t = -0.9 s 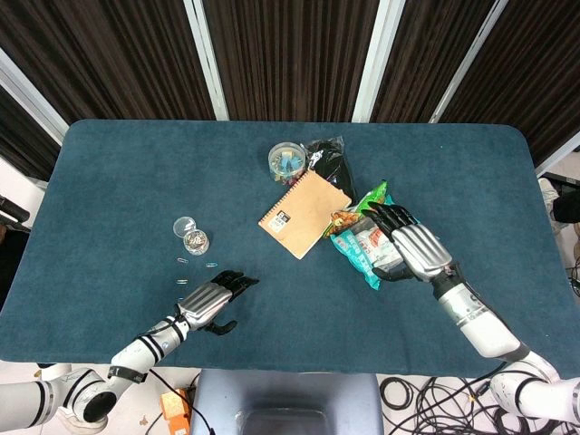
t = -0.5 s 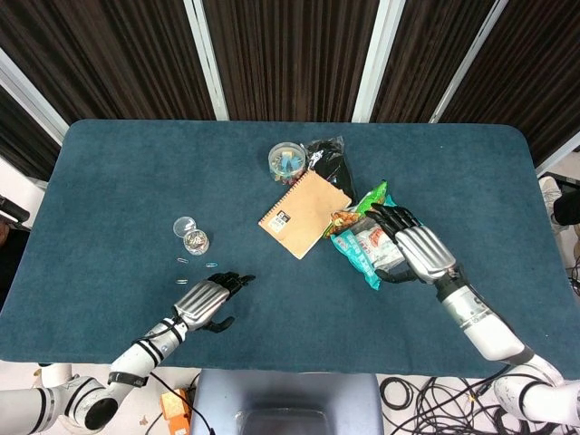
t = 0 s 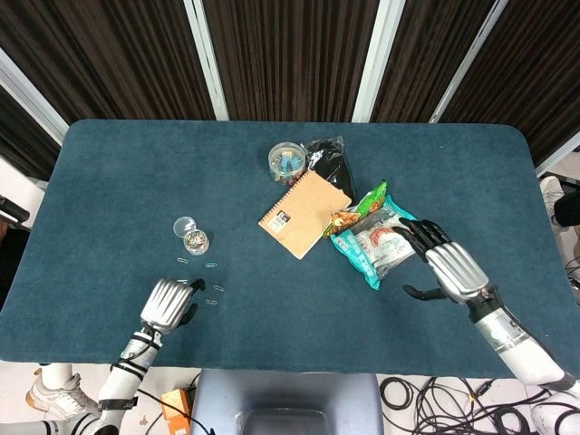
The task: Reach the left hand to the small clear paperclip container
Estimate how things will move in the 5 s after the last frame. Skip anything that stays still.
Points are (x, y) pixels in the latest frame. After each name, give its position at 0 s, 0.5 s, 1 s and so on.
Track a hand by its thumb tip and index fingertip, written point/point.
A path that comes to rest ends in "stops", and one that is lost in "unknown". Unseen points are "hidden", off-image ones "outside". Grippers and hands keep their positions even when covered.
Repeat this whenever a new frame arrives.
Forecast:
silver paperclip: hidden hidden (184, 300) (184, 300) (183, 302) (180, 303) (183, 268) hidden hidden hidden hidden
left hand: (196, 305)/(203, 287) (190, 305)/(196, 290) (187, 303)/(190, 291) (186, 303)/(187, 295) (185, 304)/(185, 298) (182, 304)/(182, 300) (188, 270)/(187, 266) (199, 243)/(196, 240) (195, 239)/(193, 236) (191, 238)/(194, 228) (159, 275)/(165, 230)
right hand: (404, 287)/(392, 227) (408, 293)/(396, 235) (411, 296)/(399, 239) (412, 297)/(401, 239) (412, 297)/(401, 239) (412, 296)/(401, 238) (416, 292)/(407, 234) (423, 285)/(418, 227) (426, 284)/(420, 226) (426, 286)/(420, 227) (450, 299)/(446, 239)

